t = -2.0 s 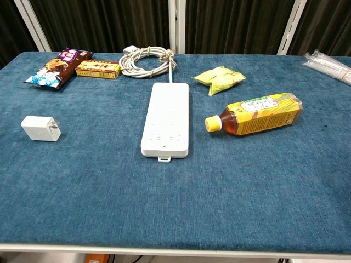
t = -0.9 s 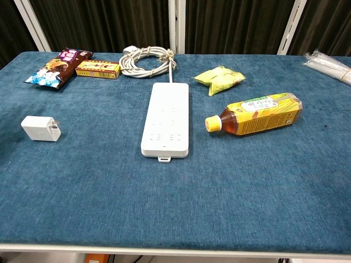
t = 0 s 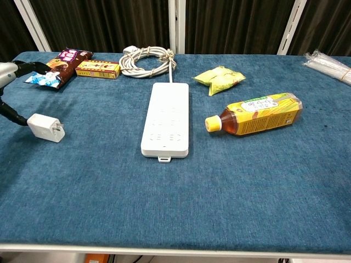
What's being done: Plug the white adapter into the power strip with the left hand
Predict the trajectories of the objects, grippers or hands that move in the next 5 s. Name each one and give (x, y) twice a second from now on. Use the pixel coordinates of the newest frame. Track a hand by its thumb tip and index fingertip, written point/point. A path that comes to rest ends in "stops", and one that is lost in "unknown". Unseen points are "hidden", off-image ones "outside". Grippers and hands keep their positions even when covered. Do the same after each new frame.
white power adapter: (46, 128) (63, 133) (67, 135) (67, 135) (67, 135) (69, 131) (81, 104) (121, 80) (155, 75) (162, 80) (162, 84)
left robot hand: (30, 123)/(50, 70) (51, 122)/(68, 68) (39, 115)/(62, 61) (57, 135)/(76, 99) (68, 144)/(83, 119) (72, 139)/(81, 121) (85, 111)/(91, 95) (126, 88)/(131, 69) (161, 83)/(164, 64) (168, 87)/(171, 69) (169, 91)/(171, 72)

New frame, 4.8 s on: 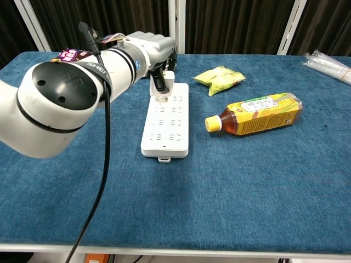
white power adapter: (162, 84) (163, 84) (162, 84) (161, 85) (161, 86) (159, 87) (158, 88) (158, 88) (155, 88) stops
left robot hand: (168, 90)/(171, 72) (169, 91)/(172, 72) (168, 91)/(171, 73) (167, 92)/(170, 73) (166, 94)/(170, 75) (166, 95)/(168, 76) (165, 97)/(167, 78) (163, 101)/(168, 80) (164, 101)/(178, 63) (188, 59)/(188, 42) (196, 35)/(185, 34)

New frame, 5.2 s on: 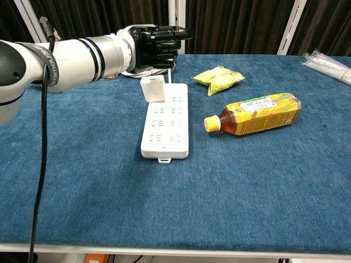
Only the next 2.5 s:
left robot hand: (194, 33)/(180, 34) (190, 41)/(177, 43) (197, 47)/(185, 48) (199, 50)/(187, 51) (176, 42)/(165, 41) (121, 20)/(112, 12)

